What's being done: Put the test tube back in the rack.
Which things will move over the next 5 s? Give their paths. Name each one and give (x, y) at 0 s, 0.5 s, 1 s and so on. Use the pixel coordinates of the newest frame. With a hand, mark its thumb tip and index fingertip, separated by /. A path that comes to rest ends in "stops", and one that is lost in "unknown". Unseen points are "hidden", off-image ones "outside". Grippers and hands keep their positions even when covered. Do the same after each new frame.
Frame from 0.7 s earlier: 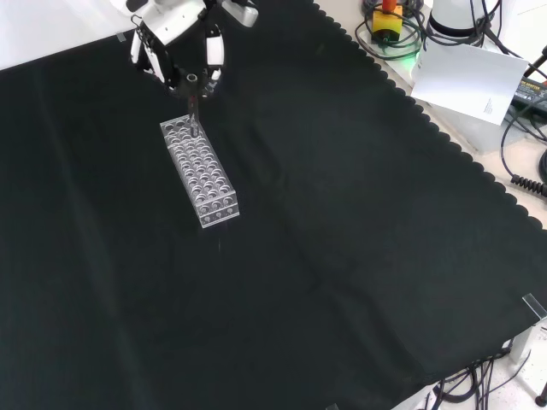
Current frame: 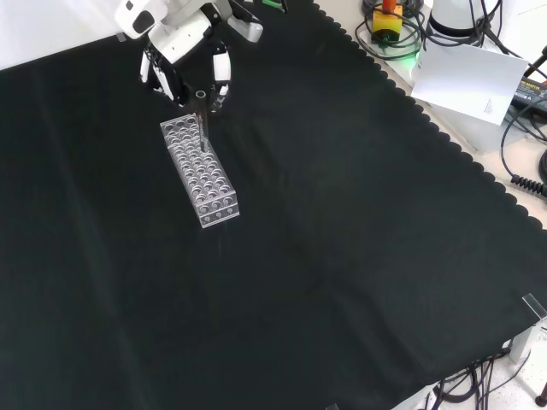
clear glass test tube: (203, 122) (210, 131) (217, 140) (220, 146) (220, 149) (218, 153) (214, 155) (213, 157) (215, 158) (218, 161) (220, 166)
white and black robot hand: (213, 111)/(196, 108) (219, 119)/(201, 117) (224, 127)/(207, 125) (227, 133)/(210, 132) (227, 138)/(210, 136) (225, 142)/(208, 139) (218, 143)/(202, 141) (216, 145)/(200, 142) (220, 146)/(204, 144) (224, 148)/(208, 147) (227, 154)/(210, 153)

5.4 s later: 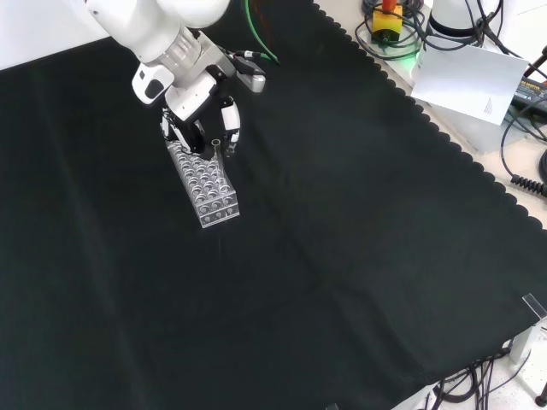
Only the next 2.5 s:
clear glass test tube: (220, 168) (223, 174) (225, 178) (226, 182) stops
white and black robot hand: (227, 156)/(211, 155) (230, 163)/(214, 162) (234, 169)/(217, 168) (233, 171)/(205, 179) (229, 164)/(188, 177) (220, 141)/(167, 151)

